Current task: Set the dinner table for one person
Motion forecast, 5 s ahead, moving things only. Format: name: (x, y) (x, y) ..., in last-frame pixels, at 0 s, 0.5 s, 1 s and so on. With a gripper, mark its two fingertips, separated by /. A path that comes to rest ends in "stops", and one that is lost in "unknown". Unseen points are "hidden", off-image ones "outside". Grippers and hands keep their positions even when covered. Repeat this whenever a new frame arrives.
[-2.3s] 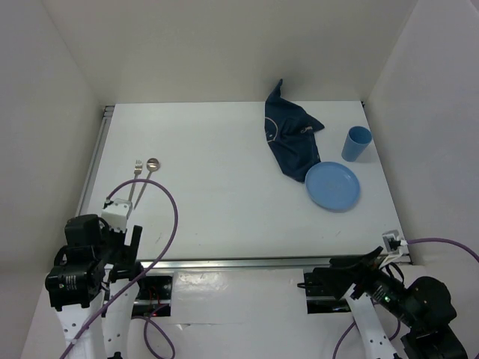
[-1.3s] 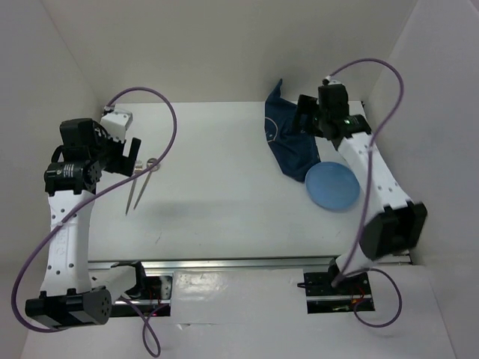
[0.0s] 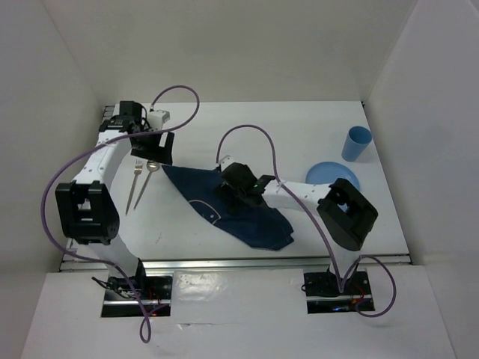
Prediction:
dark blue cloth placemat: (233, 206) (234, 205) (234, 205) (234, 205) (236, 206) (235, 193) (230, 172) (229, 170) (232, 176) (232, 174) (232, 166)
robot's left gripper: (152, 158)/(172, 163) (157, 172)/(175, 177) (164, 178)/(175, 184) (159, 162)/(176, 173) (164, 177)/(176, 187) (172, 186)/(172, 186) (161, 134)/(161, 134) (167, 192)/(167, 192) (167, 191)/(167, 191) (166, 191)/(166, 191) (154, 160)/(154, 160)
robot's right gripper: (231, 202)/(249, 188) (232, 185)/(252, 175) (244, 185)/(259, 181) (242, 190)/(257, 187) (242, 189)/(256, 187) (249, 188)/(249, 188) (268, 122)/(268, 122) (275, 191)/(297, 197) (264, 168)/(282, 170) (271, 170)/(271, 170) (291, 129)/(291, 129)

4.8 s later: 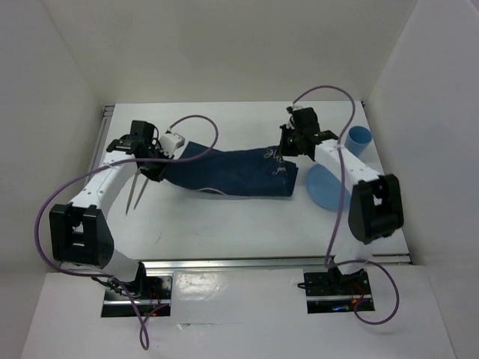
dark blue cloth placemat: (232, 171) (232, 159) (228, 194) stops
robot's left gripper: (162, 178)/(162, 178) (137, 153)/(137, 153) (139, 171)/(139, 171) (162, 158)/(165, 159) (150, 152)/(171, 159) (159, 191)/(177, 204) (155, 196)/(174, 209) (161, 197)/(180, 208) (153, 191)/(174, 199) (159, 202)/(178, 209) (162, 207)/(180, 213)
robot's right gripper: (279, 152)/(279, 152) (304, 136)/(304, 136) (300, 163)/(300, 163) (283, 152)/(284, 153) (279, 122)/(289, 124) (274, 169)/(274, 169) (278, 160)/(278, 160) (278, 155)/(278, 155) (308, 152)/(327, 164) (336, 188)/(348, 210) (331, 199)/(339, 219)

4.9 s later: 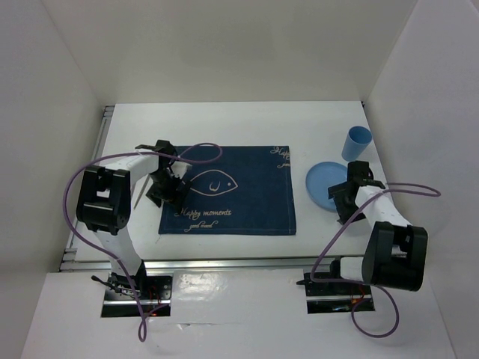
blue plate: (332, 186) (331, 185) (313, 166) (246, 163) (229, 192) stops
metal spoon: (147, 180) (147, 180) (147, 180) (147, 180) (147, 180) (147, 180) (147, 180) (147, 180) (150, 180) (158, 154) (162, 149)
robot's left gripper: (162, 206)/(180, 213) (162, 208)/(180, 214) (162, 208)/(180, 215) (146, 183)/(167, 187) (135, 189)/(157, 192) (131, 183)/(147, 188) (139, 179)/(149, 183) (143, 183)/(149, 186) (150, 185)/(150, 185) (160, 159)/(160, 159) (163, 155)/(163, 155)
robot's right gripper: (332, 199)/(340, 220) (332, 201)/(334, 210) (327, 194)/(327, 194) (262, 175)/(262, 175) (253, 192)/(253, 192) (245, 184)/(262, 184) (256, 167)/(272, 168) (257, 167)/(274, 169) (258, 166)/(275, 168) (196, 181)/(211, 177) (159, 170)/(171, 169)

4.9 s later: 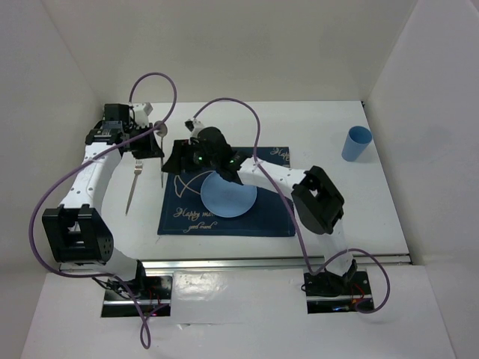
metal spoon: (162, 150) (161, 148) (162, 151) (228, 147) (271, 171) (269, 186) stops
robot's left gripper: (163, 154)/(163, 154) (163, 153)/(163, 153) (164, 156)/(164, 156) (145, 147)/(160, 145) (136, 153)/(151, 151) (135, 154)/(150, 153) (135, 154)/(150, 153) (135, 155)/(150, 154) (119, 161)/(139, 163) (123, 181)/(140, 186) (133, 186)/(133, 186)
robot's right gripper: (162, 170)/(174, 168) (161, 177)/(167, 177) (160, 176)/(160, 176) (229, 163)/(229, 163) (266, 192)/(266, 192) (266, 205)/(266, 205) (266, 203)/(268, 207) (269, 204)/(275, 211) (278, 182)/(286, 187) (283, 180)/(293, 185) (286, 181)/(297, 187)

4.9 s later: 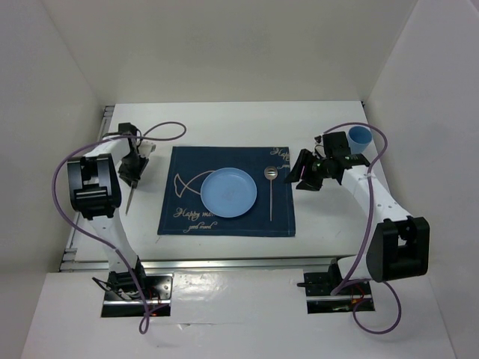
metal fork: (134, 184) (145, 175) (163, 175) (187, 184) stops
blue cup: (356, 144) (356, 144) (356, 144) (356, 144) (356, 144) (356, 144) (356, 144) (356, 144) (355, 144) (348, 142) (306, 121)
robot's left gripper: (132, 186)/(135, 187) (140, 185)/(140, 185) (168, 166)/(168, 166) (190, 183)/(190, 183) (185, 184)/(185, 184) (178, 185)/(191, 186) (175, 176)/(192, 177) (168, 161)/(187, 161) (160, 163)/(179, 163) (161, 165)/(180, 165) (156, 167)/(174, 166)
robot's right gripper: (285, 181)/(297, 187) (288, 179)/(299, 185) (290, 178)/(302, 184) (292, 179)/(304, 186) (293, 180)/(305, 187) (294, 181)/(307, 188) (334, 116)/(357, 128) (362, 133)/(380, 146) (357, 144)/(368, 153) (361, 149)/(362, 150) (313, 121)/(315, 121)

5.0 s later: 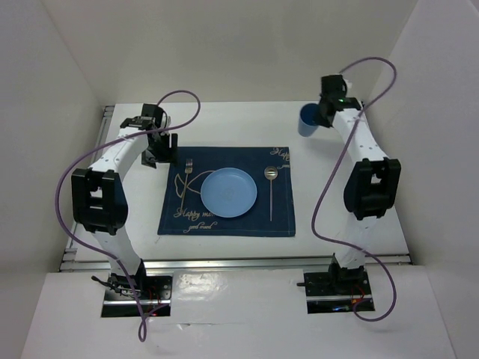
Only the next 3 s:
blue cup: (310, 120) (265, 137) (264, 144) stops
robot's left gripper: (156, 167)/(175, 166) (151, 169)/(170, 167) (152, 169)/(171, 167) (152, 169)/(171, 167) (149, 169)/(168, 167) (100, 178)/(121, 173) (91, 188)/(113, 183)
robot's right gripper: (320, 123)/(321, 123) (274, 136)/(276, 136) (274, 145)/(276, 145) (264, 146)/(280, 146) (291, 120)/(317, 124) (335, 175)/(359, 189) (332, 173)/(356, 187)

